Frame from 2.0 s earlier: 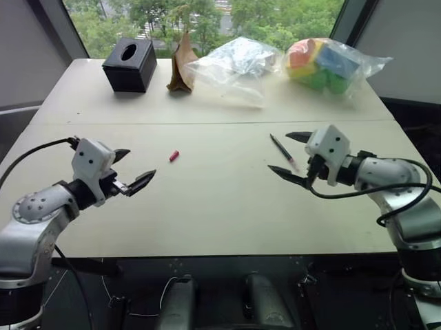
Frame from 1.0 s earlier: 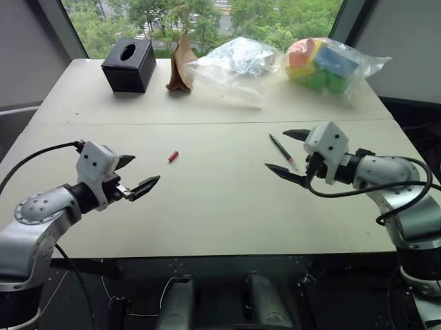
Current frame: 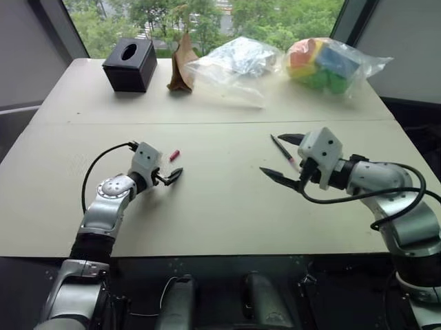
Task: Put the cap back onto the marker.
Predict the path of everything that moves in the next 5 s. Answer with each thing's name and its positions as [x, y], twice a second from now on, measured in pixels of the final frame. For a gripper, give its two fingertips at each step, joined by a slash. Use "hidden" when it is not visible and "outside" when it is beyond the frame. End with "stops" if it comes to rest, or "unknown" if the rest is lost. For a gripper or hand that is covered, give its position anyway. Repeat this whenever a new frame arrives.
red marker cap: [174, 156] [178, 155] [183, 155] [185, 155] [185, 155] [186, 155] [190, 155] [194, 155] [198, 160] [204, 159] [207, 161]
black marker: [284, 153] [288, 153] [288, 153] [286, 153] [285, 152] [283, 152] [279, 151] [276, 150] [264, 150] [250, 159] [245, 161]
left gripper: [161, 154]/[183, 168] [169, 149]/[191, 161] [182, 152]/[189, 157] [186, 152]/[189, 156] [187, 152]/[191, 156] [188, 151]/[192, 156] [192, 151]/[196, 157] [196, 151]/[200, 157] [201, 156]/[203, 162] [207, 155]/[209, 162] [209, 157]/[211, 164]
right gripper: [277, 137]/[259, 167] [279, 136]/[261, 166] [281, 134]/[263, 165] [282, 135]/[264, 161] [282, 139]/[265, 157] [281, 142]/[265, 153] [278, 144]/[267, 151] [274, 145]/[269, 150] [262, 146]/[259, 151] [247, 155]/[245, 161] [242, 157]/[241, 164]

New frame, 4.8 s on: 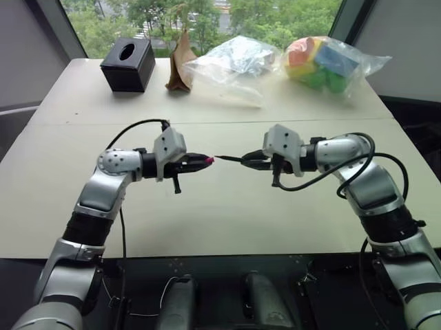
red marker cap: [207, 161] [206, 161] [206, 161] [206, 162] [207, 163] [208, 171] [209, 178] [209, 175] [208, 171] stops
black marker: [245, 161] [245, 162] [246, 164] [245, 165] [243, 166] [240, 172] [238, 177] [236, 175] stops
white pillow: hidden hidden hidden hidden hidden hidden [431, 131] [425, 122] [422, 118] [423, 121] [423, 123]
left gripper: [209, 157]/[212, 164] [209, 157]/[211, 164] [208, 158]/[210, 164] [209, 159]/[211, 165] [210, 159]/[212, 166] [212, 167]/[213, 174] [213, 174]/[214, 181] [212, 171]/[213, 179] [211, 167]/[212, 174] [211, 167]/[213, 173] [215, 168]/[216, 175]
right gripper: [242, 157]/[240, 163] [243, 158]/[241, 164] [244, 160]/[242, 166] [243, 161]/[241, 167] [241, 162]/[240, 168] [239, 168]/[238, 174] [237, 174]/[237, 180] [236, 171]/[235, 178] stops

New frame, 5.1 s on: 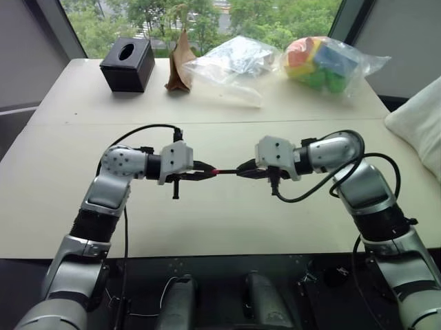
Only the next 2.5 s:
red marker cap: [212, 172] [209, 173] [255, 155] [291, 155] [325, 160] [335, 164]
black marker: [236, 172] [234, 173] [277, 162] [307, 166] [335, 175] [343, 180]
white pillow: [423, 124] [424, 125] [425, 127] [428, 133] [431, 139] [435, 143]
left gripper: [216, 168]/[216, 175] [218, 166]/[219, 177] [208, 161]/[215, 189] [214, 156]/[223, 187] [225, 152]/[234, 182] [229, 151]/[238, 181]
right gripper: [237, 168]/[236, 175] [234, 169]/[233, 175] [278, 159]/[276, 164] [308, 163]/[306, 167] [336, 169]/[332, 173] [344, 174]/[340, 177]

